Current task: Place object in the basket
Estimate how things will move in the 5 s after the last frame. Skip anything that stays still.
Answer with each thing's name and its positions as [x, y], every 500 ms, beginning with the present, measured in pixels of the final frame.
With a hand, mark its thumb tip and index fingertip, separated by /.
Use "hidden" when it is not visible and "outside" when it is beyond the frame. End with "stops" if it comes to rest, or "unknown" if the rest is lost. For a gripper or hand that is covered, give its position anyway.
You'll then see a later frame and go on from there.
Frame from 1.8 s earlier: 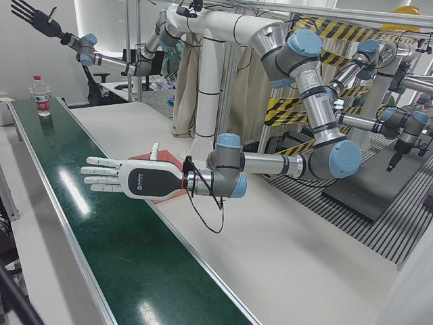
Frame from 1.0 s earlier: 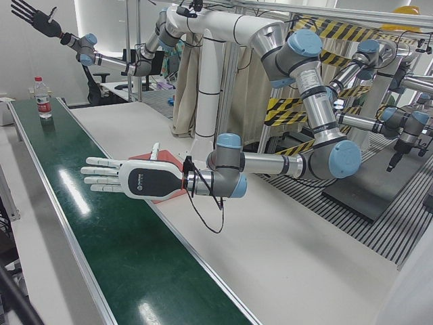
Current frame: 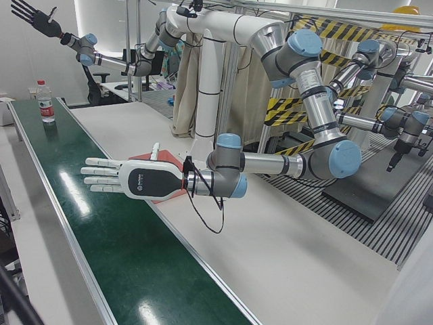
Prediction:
clear water bottle with red cap and label: [45, 103] [47, 104] [48, 106] [49, 108] [51, 110] [53, 112] [54, 114] [56, 117] [58, 119] [59, 121] [60, 123]

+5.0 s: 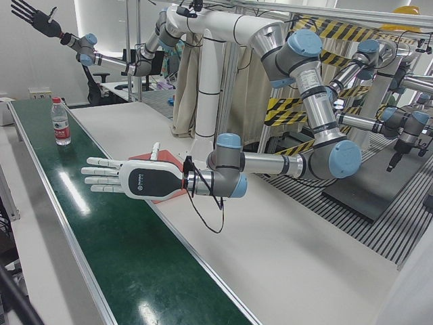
clear water bottle with red cap and label: [60, 123] [62, 125] [64, 127] [66, 130] [68, 133] [70, 137] [72, 139] [74, 142] [77, 145] [80, 150] [83, 153]
right hand: [158, 144]/[87, 160] [157, 142]/[87, 159] [157, 141]/[86, 158] [156, 140]/[86, 157] [155, 140]/[86, 156] [154, 140]/[86, 156] [149, 139]/[82, 155] [142, 138]/[76, 154] [134, 138]/[70, 156] [126, 145]/[62, 164] [121, 146]/[59, 165]

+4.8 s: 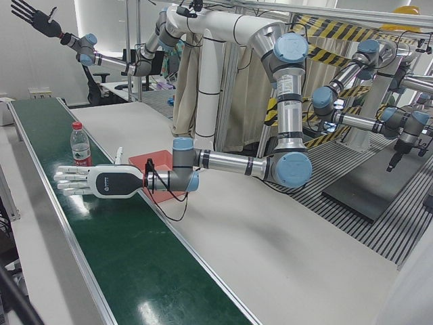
clear water bottle with red cap and label: [82, 152] [84, 155] [86, 159] [89, 162] [92, 165] [97, 160] [104, 150] [113, 141] [125, 142] [137, 152] [150, 162]
right hand: [121, 148]/[58, 169] [122, 143]/[59, 162] [122, 137]/[60, 156] [118, 137]/[65, 151] [109, 140]/[73, 149] [106, 138]/[81, 142] [110, 130]/[89, 130] [118, 123]/[99, 123] [128, 117]/[108, 119] [140, 110]/[116, 118] [151, 104]/[123, 117]

